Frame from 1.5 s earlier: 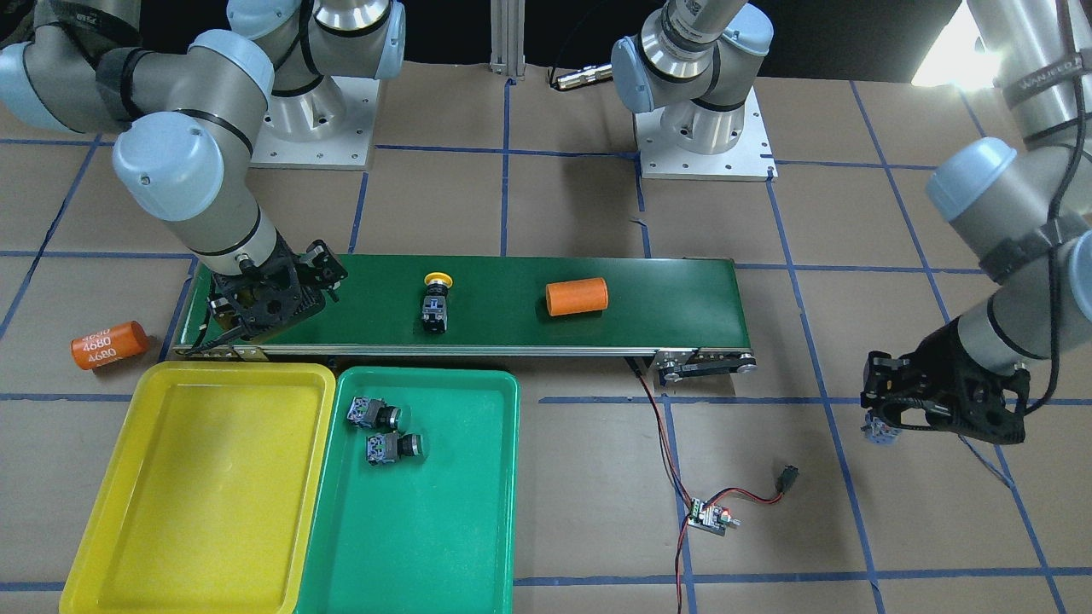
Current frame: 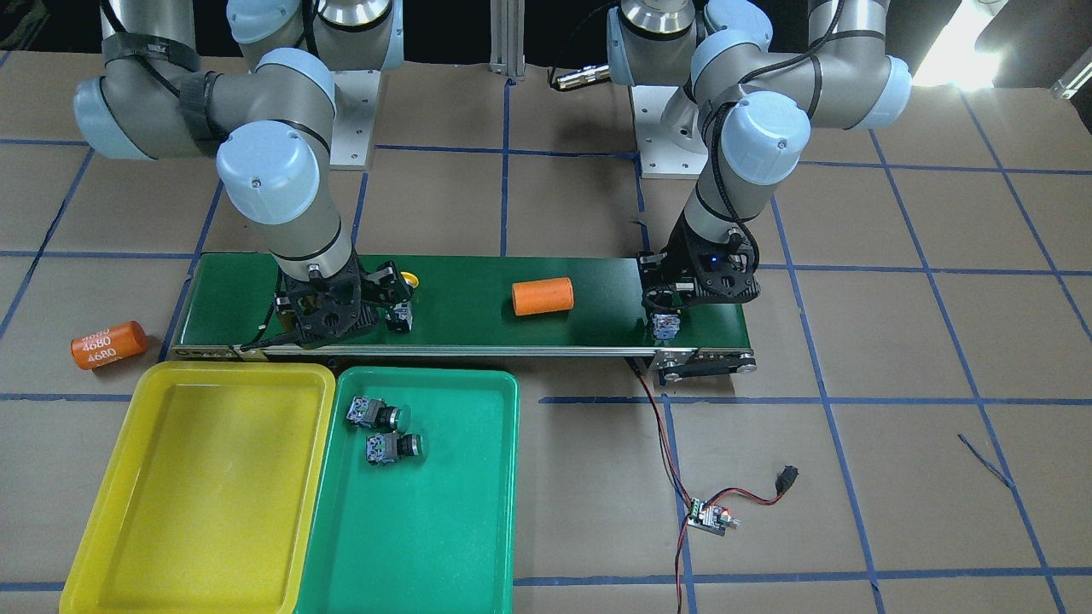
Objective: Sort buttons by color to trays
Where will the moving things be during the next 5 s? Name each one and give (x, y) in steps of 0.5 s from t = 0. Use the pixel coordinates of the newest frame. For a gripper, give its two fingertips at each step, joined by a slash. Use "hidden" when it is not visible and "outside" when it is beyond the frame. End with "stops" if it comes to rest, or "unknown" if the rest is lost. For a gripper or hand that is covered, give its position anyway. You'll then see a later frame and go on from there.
yellow-capped push button: (403, 302) hidden hidden hidden hidden hidden (287, 466) stops
yellow-capped push button: (664, 312) (654, 311) (642, 310) (628, 309) (617, 309) (606, 309) (594, 309) (581, 309) (569, 309) (556, 309) (545, 309)
plain orange cylinder: (543, 297) (534, 297) (521, 297) (507, 297) (496, 295) (484, 295) (471, 295) (459, 295) (446, 295) (434, 295) (422, 295)
robot's left gripper: (679, 300)/(655, 300) (707, 294)/(647, 295) (743, 246)/(672, 246) (787, 231)/(711, 235) (805, 257)/(726, 262) (813, 263)/(732, 268) (820, 247)/(742, 253) (812, 240)/(734, 245) (816, 239)/(738, 243) stops
robot's right gripper: (390, 315)/(326, 333) (407, 312)/(343, 328) (399, 310)/(355, 319) (373, 327)/(350, 331) (322, 409)/(296, 412) (295, 455)/(265, 457) (311, 421)/(235, 427) (315, 326)/(237, 336) (319, 264)/(244, 273) (336, 252)/(267, 263) (338, 252)/(269, 263)

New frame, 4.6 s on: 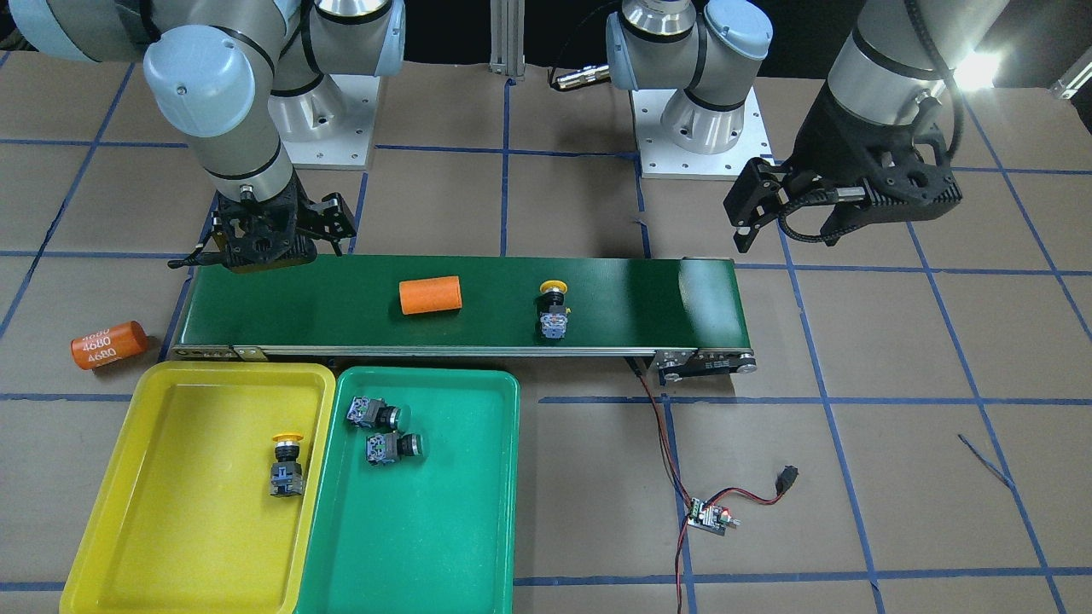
yellow-capped push button: (553, 309) (541, 309) (530, 309) (518, 309) (507, 309) (496, 309) (485, 309) (474, 309) (463, 309) (451, 309) (439, 309)
plain orange cylinder: (430, 295) (418, 295) (407, 295) (395, 294) (384, 293) (372, 293) (361, 293) (350, 293) (338, 293) (327, 293) (315, 293)
robot's right gripper: (337, 251)/(268, 262) (338, 253)/(269, 264) (338, 255)/(269, 266) (337, 268)/(268, 279) (337, 270)/(268, 281) (337, 271)/(269, 282) (343, 276)/(275, 280) stops

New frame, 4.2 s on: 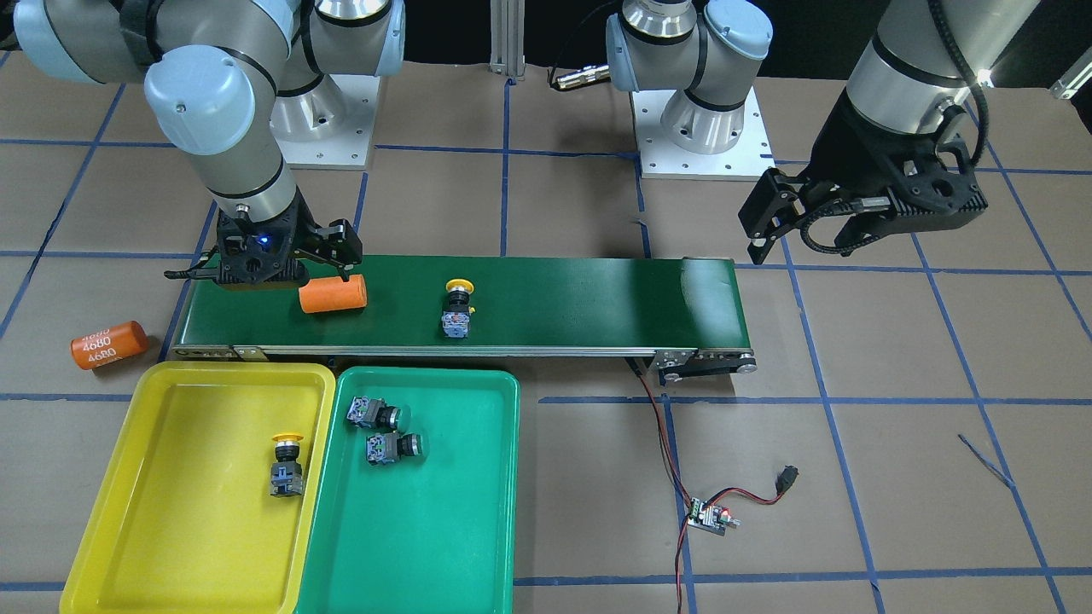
yellow-capped push button: (457, 309) (445, 309) (434, 309) (422, 308) (411, 308) (402, 307) (392, 307) (379, 308) (364, 312) (329, 351) (293, 391)
plain orange cylinder: (333, 293) (321, 293) (309, 293) (297, 293) (287, 293) (277, 293) (266, 293) (252, 292) (238, 292) (230, 292) (221, 292)
robot's right gripper: (344, 275)/(276, 279) (345, 275)/(277, 279) (345, 275)/(277, 279) (345, 275)/(277, 279) (345, 275)/(277, 279) (347, 280)/(279, 284) (374, 295)/(307, 302) (387, 313)/(322, 322) (389, 310)/(330, 318) (368, 319)/(338, 323) (321, 385)/(287, 388)

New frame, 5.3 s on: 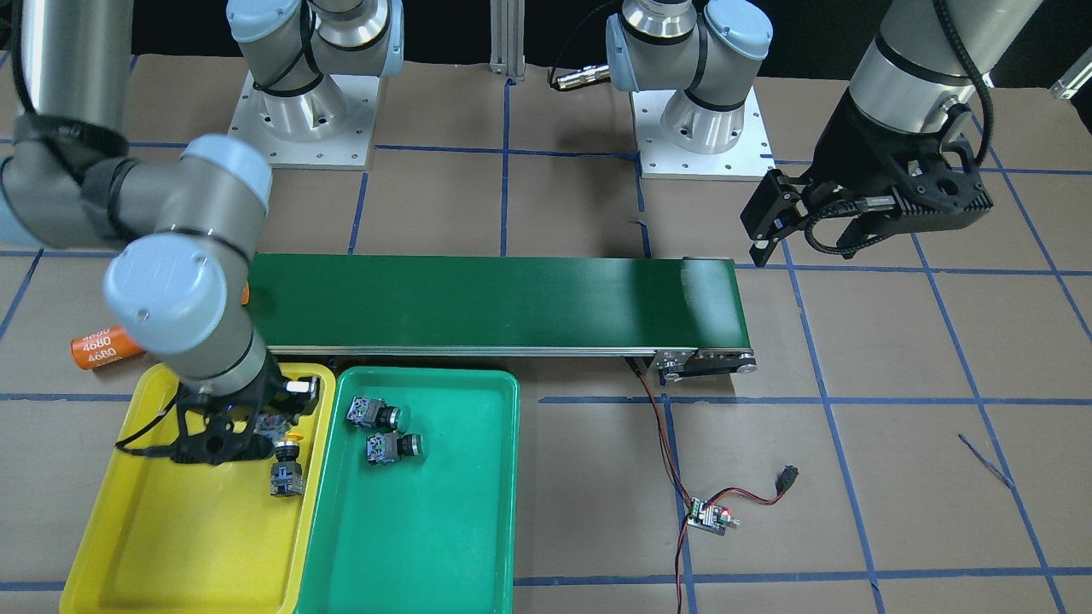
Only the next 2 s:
yellow-capped push button: (270, 418) (263, 435) (256, 451) stops
plain orange cylinder: (215, 292) (191, 299) (168, 307) (148, 312) (135, 314)
orange cylinder with white lettering: (107, 345) (107, 345) (107, 345) (99, 349) (87, 355)
robot's right gripper: (281, 433)/(244, 435) (291, 438)/(218, 442) (300, 345)/(211, 352) (293, 224)/(198, 227) (301, 204)/(209, 202)

